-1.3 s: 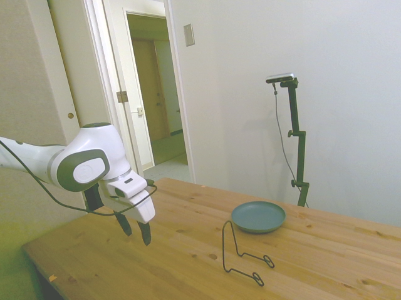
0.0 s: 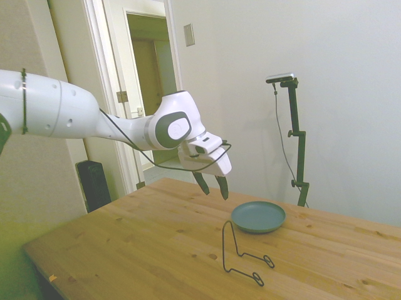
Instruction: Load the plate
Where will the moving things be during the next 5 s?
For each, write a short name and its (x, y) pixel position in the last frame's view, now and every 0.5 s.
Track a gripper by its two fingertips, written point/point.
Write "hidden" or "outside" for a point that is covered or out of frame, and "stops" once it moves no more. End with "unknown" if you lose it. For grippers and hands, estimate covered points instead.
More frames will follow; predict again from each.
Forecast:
teal plate: (258, 217) (258, 217) (258, 217) (258, 217) (258, 217) (258, 217) (258, 217) (262, 218) (264, 221) (260, 225) (268, 223)
gripper: (225, 197)/(209, 192) (237, 200)/(221, 196) (245, 207)/(229, 204) (245, 210)/(230, 208) (246, 212)/(231, 210) (246, 212)/(231, 211) (245, 211)/(231, 211) (242, 212)/(233, 211) (240, 215)/(238, 215) (239, 215)/(239, 215) (243, 210)/(243, 210)

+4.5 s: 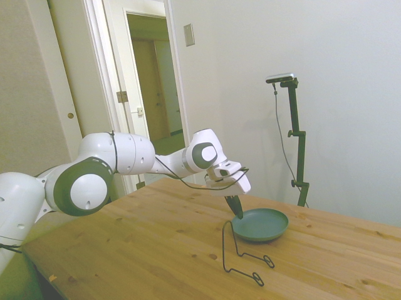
teal plate: (260, 225) (268, 223) (249, 205) (233, 190) (224, 182) (221, 182) (223, 186) (229, 195) (233, 206) (235, 215) (235, 231)
gripper: (239, 215)/(239, 215) (243, 210)/(243, 210) (223, 193)/(223, 193) (209, 172)/(209, 172) (197, 163)/(197, 163) (193, 163)/(193, 163) (196, 166)/(196, 166) (202, 172)/(202, 172) (207, 184)/(207, 184) (211, 194)/(211, 194) (211, 208)/(211, 208)

